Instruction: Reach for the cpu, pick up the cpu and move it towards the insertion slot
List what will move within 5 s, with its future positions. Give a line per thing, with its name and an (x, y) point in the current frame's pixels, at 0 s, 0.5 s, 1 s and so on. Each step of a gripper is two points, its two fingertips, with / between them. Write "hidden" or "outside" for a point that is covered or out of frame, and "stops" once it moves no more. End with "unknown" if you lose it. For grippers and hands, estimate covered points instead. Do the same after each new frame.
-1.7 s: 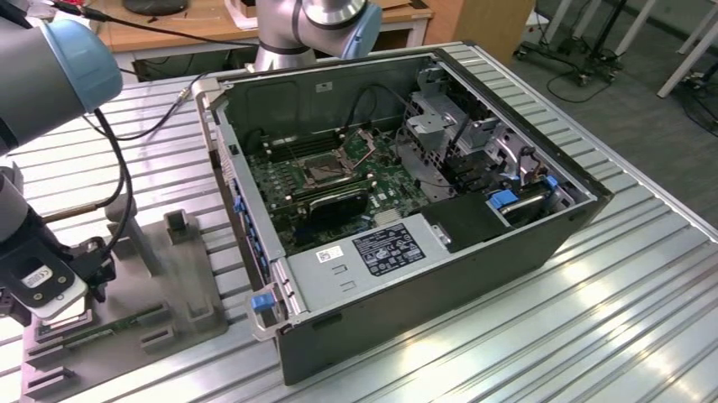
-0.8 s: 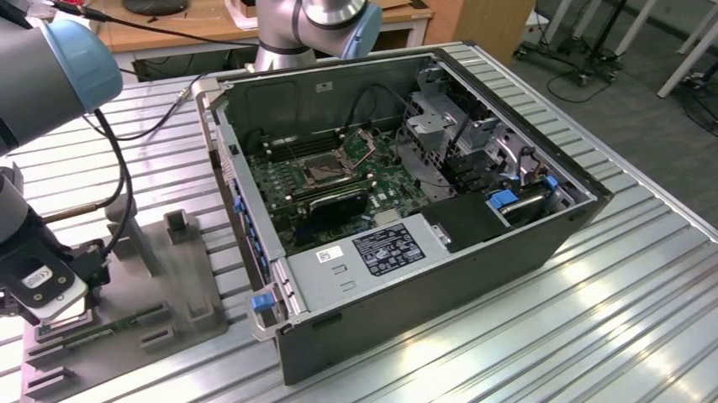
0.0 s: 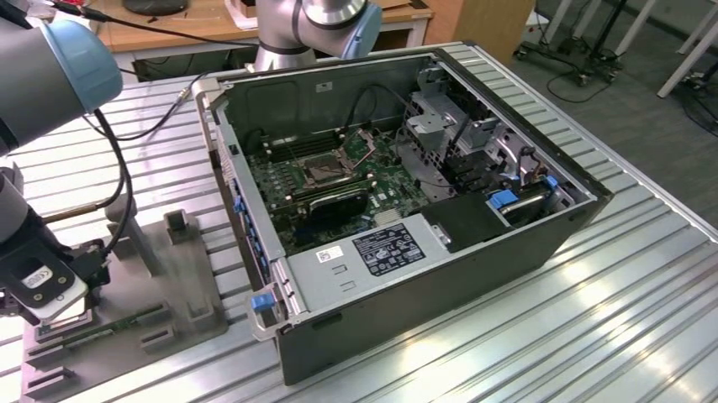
square silver CPU: (63, 317) (63, 316) (63, 316) (63, 316) (63, 315) (62, 315) (62, 315) (62, 315) (51, 320) (26, 332) (43, 323)

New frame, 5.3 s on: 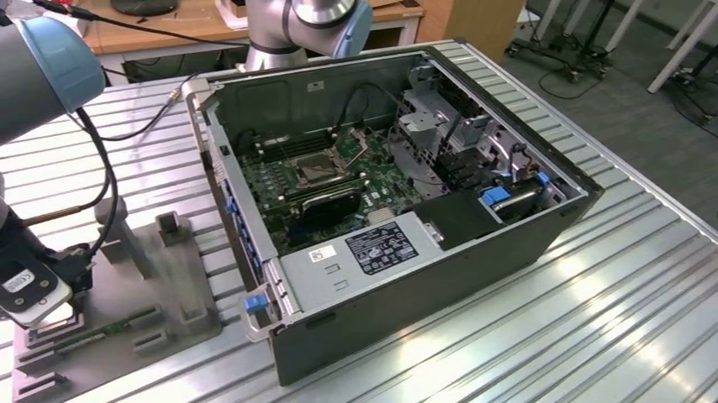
square silver CPU: (53, 317) (53, 317) (52, 316) (50, 314) (48, 312) (45, 310) (44, 308) stops

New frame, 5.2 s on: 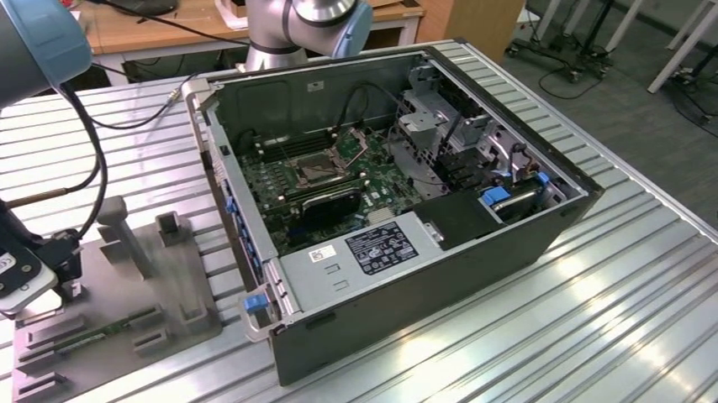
square silver CPU: (40, 305) (40, 304) (39, 303) (37, 301) (36, 300) (35, 299) (33, 297) (32, 296) (30, 294) stops

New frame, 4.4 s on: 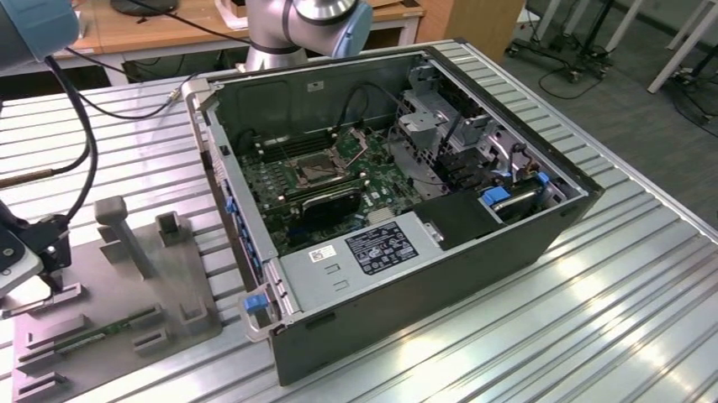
square silver CPU: (28, 292) (27, 291) (25, 289) (61, 272) (107, 252) (108, 251) (110, 251) (106, 250) (98, 242) stops
gripper: (173, 290)/(136, 297) (173, 288)/(135, 296) (172, 287)/(134, 294) (171, 286)/(134, 293) (171, 286)/(133, 293) (170, 286)/(132, 293) (170, 286)/(132, 293) (170, 286)/(132, 293) (161, 282)/(122, 289) stops

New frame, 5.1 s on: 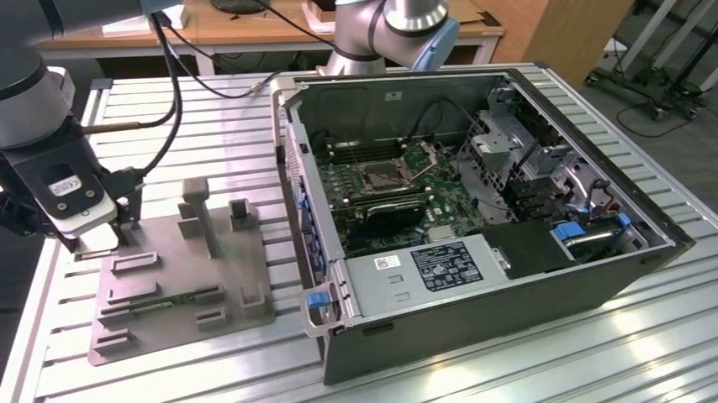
square silver CPU: (96, 240) (96, 238) (94, 236) (92, 233) (91, 231) (90, 230) (88, 228) (87, 227) (86, 225) stops
gripper: (160, 280)/(121, 287) (160, 279)/(120, 286) (158, 275)/(117, 282) (157, 274)/(117, 281) (156, 273)/(116, 280) (156, 271)/(115, 279) (155, 270)/(114, 277) stops

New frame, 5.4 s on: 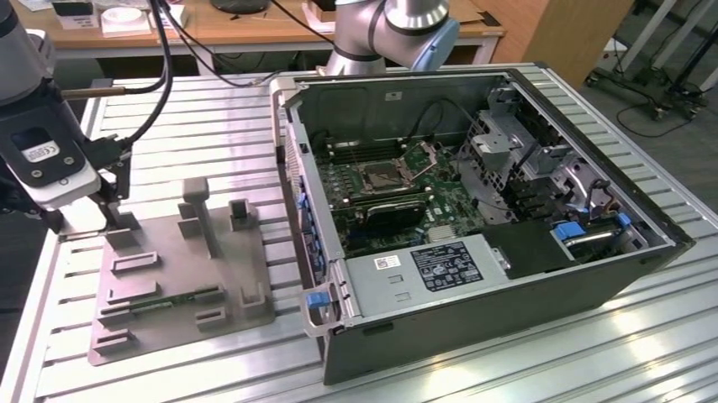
square silver CPU: (83, 221) (82, 219) (81, 217) (80, 216) (79, 214) (77, 213) (76, 211) (75, 209) (74, 208) stops
gripper: (152, 264)/(110, 272) (151, 263)/(109, 271) (151, 262)/(108, 269) (150, 261)/(107, 268) (149, 260)/(107, 267) (149, 258)/(106, 266) (148, 257)/(105, 264) (147, 256)/(104, 263) stops

